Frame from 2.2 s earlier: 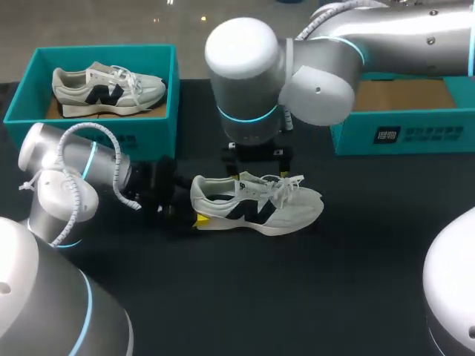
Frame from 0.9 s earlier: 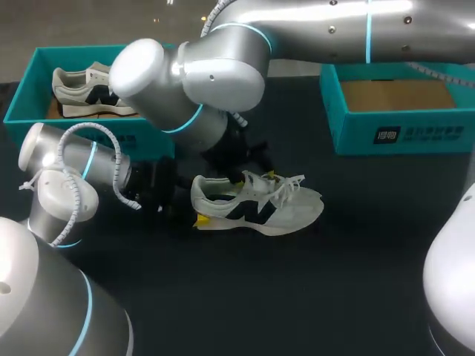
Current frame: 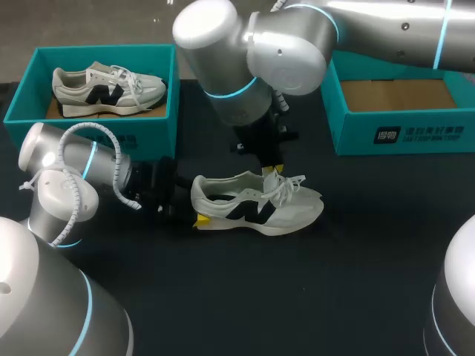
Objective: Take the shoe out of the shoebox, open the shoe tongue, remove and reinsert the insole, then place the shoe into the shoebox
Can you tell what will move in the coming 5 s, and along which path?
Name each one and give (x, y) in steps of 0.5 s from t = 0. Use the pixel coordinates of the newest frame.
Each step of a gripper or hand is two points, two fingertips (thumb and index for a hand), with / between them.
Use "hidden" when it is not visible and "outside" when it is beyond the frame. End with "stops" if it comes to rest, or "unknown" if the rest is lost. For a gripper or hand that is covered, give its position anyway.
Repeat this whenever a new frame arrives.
robot's right gripper: (275, 171)/(277, 171) (298, 176)/(299, 176) (303, 187)/(305, 187) (282, 170)/(311, 173) (245, 147)/(285, 144) (236, 153)/(268, 138) (233, 160)/(256, 136) (231, 168)/(235, 147) (224, 161)/(224, 161) (224, 171)/(224, 171) (228, 191)/(228, 191)

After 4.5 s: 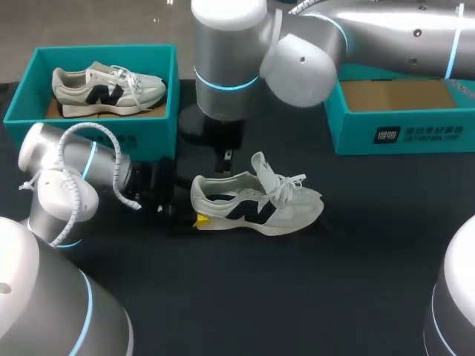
robot's right gripper: (224, 171)/(224, 171) (228, 191)/(228, 191) (230, 187)/(230, 187) (243, 186)/(243, 186) (248, 192)/(248, 192) (248, 197)/(249, 195) (246, 203)/(248, 192) (244, 210)/(246, 201) (246, 207)/(246, 206) (247, 204)/(247, 204) (251, 191)/(251, 191)

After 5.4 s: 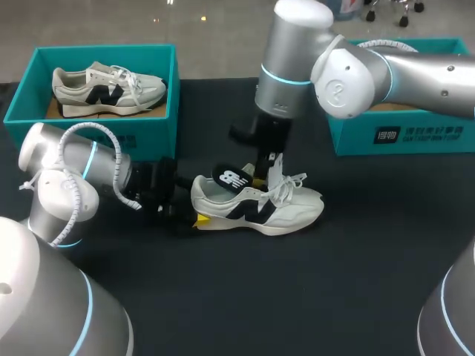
black insole with white logo: (258, 196) (252, 192) (244, 190) (240, 190) (236, 190) (229, 189) (228, 188) (225, 185) (221, 166) (221, 139) (221, 133)
robot's right gripper: (257, 186)/(257, 186) (250, 180)/(250, 180) (239, 178)/(239, 177) (233, 178)/(233, 178) (230, 180)/(230, 180) (221, 181)/(220, 180) (227, 187)/(225, 181) (224, 184)/(223, 183) (219, 160)/(219, 160) (217, 126)/(217, 126) (217, 123)/(217, 123)

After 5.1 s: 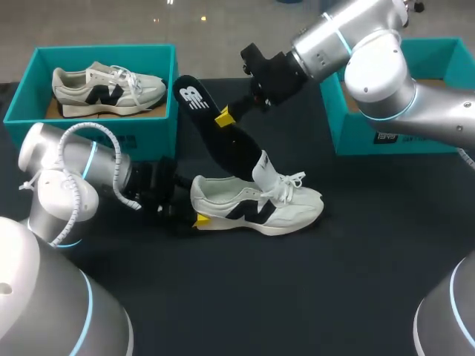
black insole with white logo: (221, 133) (220, 127) (218, 120) (223, 116) (230, 113) (236, 110) (244, 115) (252, 121) (260, 127) (263, 130) (266, 133)
robot's right gripper: (217, 123)/(217, 123) (217, 123)/(217, 123) (214, 113)/(214, 113) (219, 112)/(219, 112) (219, 111)/(219, 110) (234, 101)/(234, 101) (237, 102)/(237, 102) (246, 103)/(246, 103) (259, 114)/(259, 114) (267, 122)/(267, 122) (267, 123)/(267, 123)

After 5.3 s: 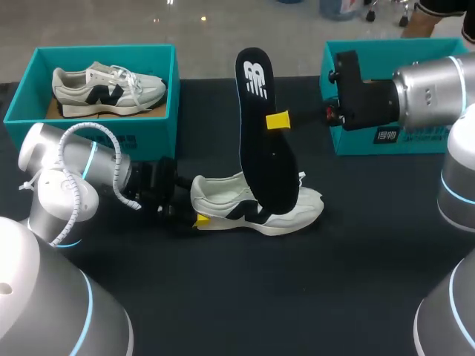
black insole with white logo: (267, 134) (267, 134) (267, 134) (267, 133) (263, 129) (266, 129) (284, 131) (296, 137) stops
human hand: outside outside (268, 12)/(271, 18) (206, 8)/(211, 17) outside outside outside outside outside outside outside
robot's right gripper: (267, 123)/(267, 123) (267, 123)/(267, 123) (267, 123)/(267, 123) (267, 123)/(267, 123) (265, 115)/(265, 115) (266, 118)/(266, 118) (285, 118)/(285, 118) (298, 125)/(298, 125) stops

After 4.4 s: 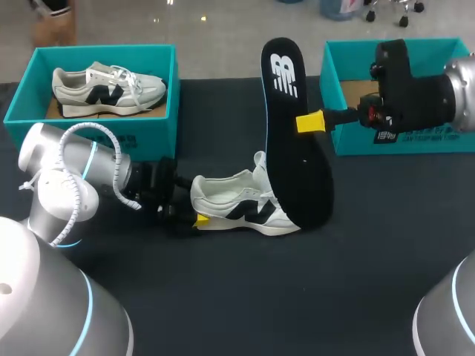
robot's left gripper: (208, 197)/(208, 221) (208, 197)/(208, 222) (208, 196)/(208, 223) (201, 193)/(200, 220) (197, 185)/(194, 213) (198, 181)/(195, 209) (201, 181)/(198, 208) (200, 177)/(199, 205) (201, 177)/(200, 205) (201, 174)/(200, 203) (188, 162)/(189, 191)

